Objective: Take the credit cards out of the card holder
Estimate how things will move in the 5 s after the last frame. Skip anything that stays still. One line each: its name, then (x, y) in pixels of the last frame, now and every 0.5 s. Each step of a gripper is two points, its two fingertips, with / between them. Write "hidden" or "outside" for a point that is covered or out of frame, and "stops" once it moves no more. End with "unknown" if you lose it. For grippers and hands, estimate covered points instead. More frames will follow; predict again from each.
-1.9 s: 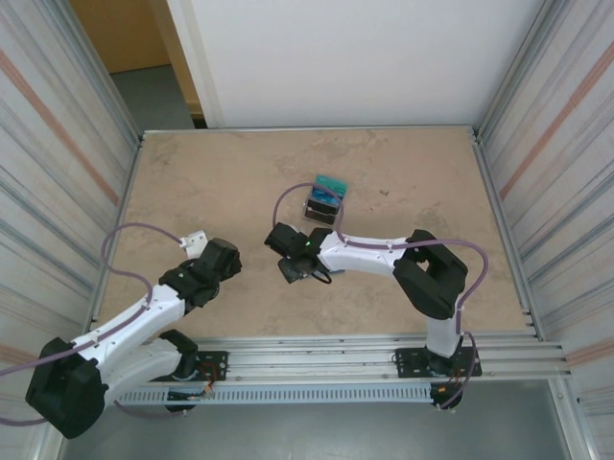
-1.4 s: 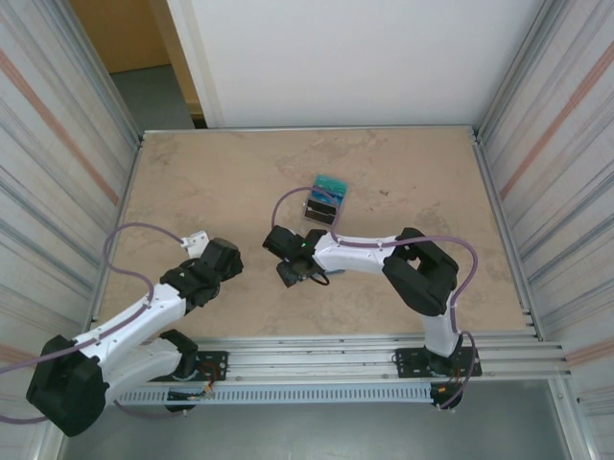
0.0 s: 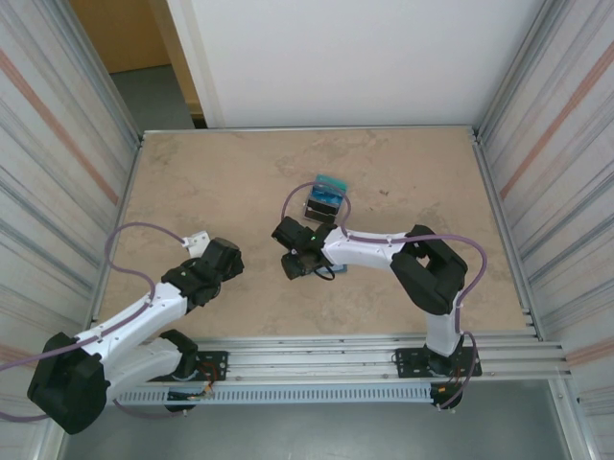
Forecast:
robot's left gripper: (198, 265)/(230, 251) (200, 264)/(231, 249) (200, 264)/(231, 249) (201, 260)/(234, 246) (204, 258)/(236, 245) (227, 248)/(261, 241) (256, 246)/(289, 245) (265, 251)/(297, 251) stops
robot's right gripper: (289, 268)/(305, 261) (291, 269)/(307, 262) (295, 265)/(305, 261) (305, 259)/(316, 255) (319, 254)/(330, 250) (338, 253)/(349, 251) (352, 246)/(362, 246) (336, 245)/(341, 245) (318, 253)/(324, 254) (315, 257)/(322, 257) (311, 256)/(318, 257)

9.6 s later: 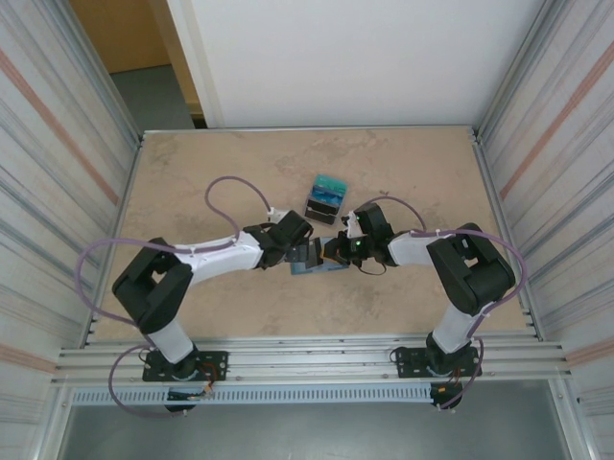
black credit card: (312, 252) (311, 251) (311, 249) (319, 247) (324, 243) (329, 217) (324, 207) (320, 201) (319, 203) stops
robot's left gripper: (268, 242)/(302, 242) (271, 247)/(303, 248) (271, 247)/(303, 248) (266, 246)/(298, 246) (258, 241)/(291, 244) (241, 228)/(277, 229) (218, 237)/(254, 234) (213, 238)/(250, 233) stops
robot's right gripper: (320, 254)/(321, 254) (318, 252)/(320, 253) (314, 250)/(316, 251) (322, 248)/(323, 248) (327, 243)/(328, 243) (332, 215)/(332, 214) (328, 199)/(329, 198) (324, 200)/(325, 199) (326, 200)/(327, 200) (325, 205)/(326, 203) (324, 206)/(328, 201)

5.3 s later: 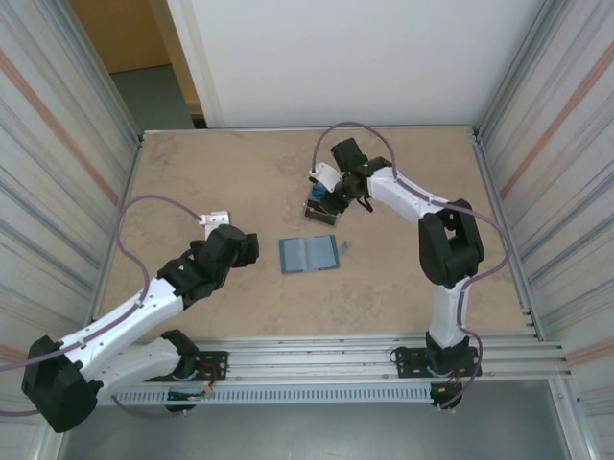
robot's left gripper: (213, 238)/(249, 232) (208, 238)/(244, 231) (205, 235)/(241, 231) (171, 226)/(208, 220) (166, 222)/(203, 218) (172, 216)/(207, 215) (189, 219)/(222, 223) (185, 205)/(218, 206) stops
robot's right gripper: (324, 203)/(328, 197) (335, 206)/(347, 195) (367, 220)/(401, 209) (403, 230)/(442, 229) (413, 227)/(453, 231) (422, 231)/(460, 237) (423, 227)/(460, 234) (430, 227)/(464, 237) (415, 218)/(447, 222) (420, 216)/(451, 222) (407, 208)/(437, 209)

